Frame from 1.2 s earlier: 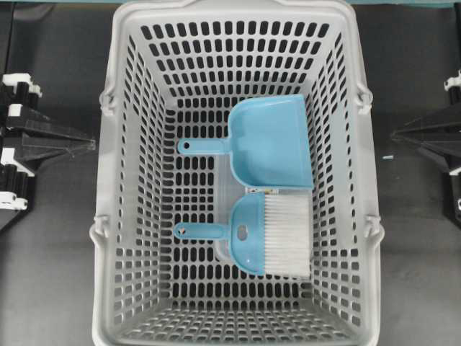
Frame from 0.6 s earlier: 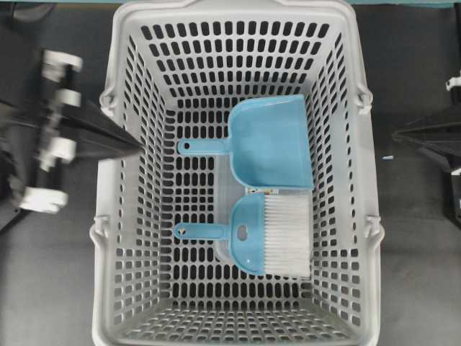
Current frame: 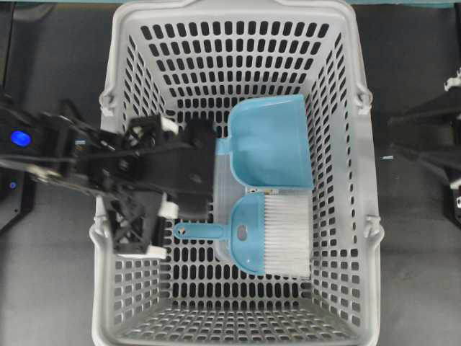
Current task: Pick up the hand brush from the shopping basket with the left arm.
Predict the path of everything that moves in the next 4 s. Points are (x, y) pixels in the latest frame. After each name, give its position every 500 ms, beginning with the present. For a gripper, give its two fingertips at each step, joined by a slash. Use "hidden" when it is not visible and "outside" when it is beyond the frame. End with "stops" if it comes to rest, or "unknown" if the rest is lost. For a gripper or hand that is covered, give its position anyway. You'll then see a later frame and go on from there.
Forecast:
blue hand brush with white bristles: (254, 234) (254, 234) (254, 234) (253, 237) (251, 247) (257, 233) (268, 186) (268, 191) (268, 195)
robot's left gripper: (195, 204)/(194, 209) (201, 196)/(196, 242) (208, 206)/(202, 258) (206, 211)/(200, 259) (206, 235)/(203, 251) (203, 223)/(200, 241) (209, 182)/(207, 205) (212, 185)/(210, 208) (213, 187)/(211, 210)
robot's right gripper: (407, 162)/(404, 119) (409, 168)/(406, 107) stops

